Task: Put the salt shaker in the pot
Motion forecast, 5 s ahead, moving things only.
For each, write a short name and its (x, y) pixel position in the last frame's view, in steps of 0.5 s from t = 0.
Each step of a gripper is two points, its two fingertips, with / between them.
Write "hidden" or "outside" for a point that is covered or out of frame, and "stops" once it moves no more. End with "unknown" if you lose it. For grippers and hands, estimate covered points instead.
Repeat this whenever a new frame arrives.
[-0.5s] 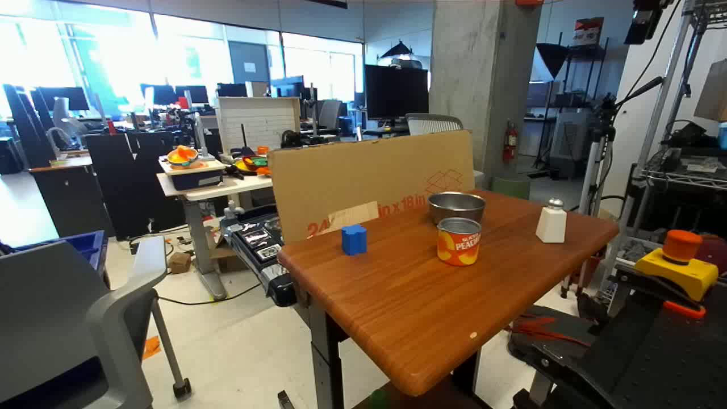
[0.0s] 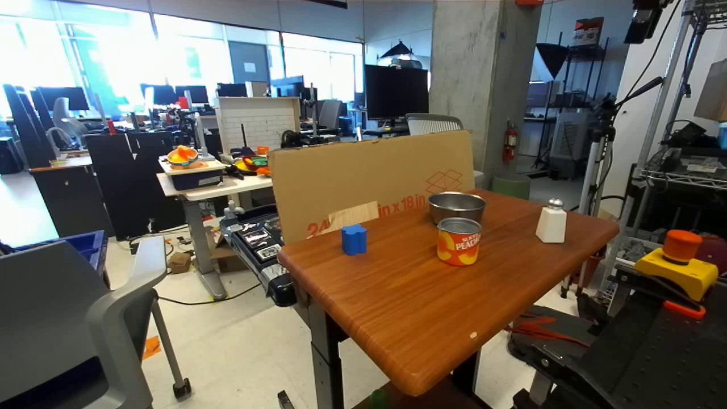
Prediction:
white salt shaker: (552, 223) (552, 223) (552, 223) (552, 223) (552, 223) (552, 223) (557, 223) (552, 211) (522, 198) (490, 185) (458, 173)
gripper: (643, 38)/(635, 43) (643, 62)/(630, 61) (625, 119)/(602, 112) (613, 164)/(578, 162) (604, 180)/(562, 181) (592, 194)/(546, 198) (578, 207)/(554, 210) (564, 198)/(550, 201) (542, 152)/(528, 153) (498, 132)/(485, 132) (468, 159)/(456, 159)

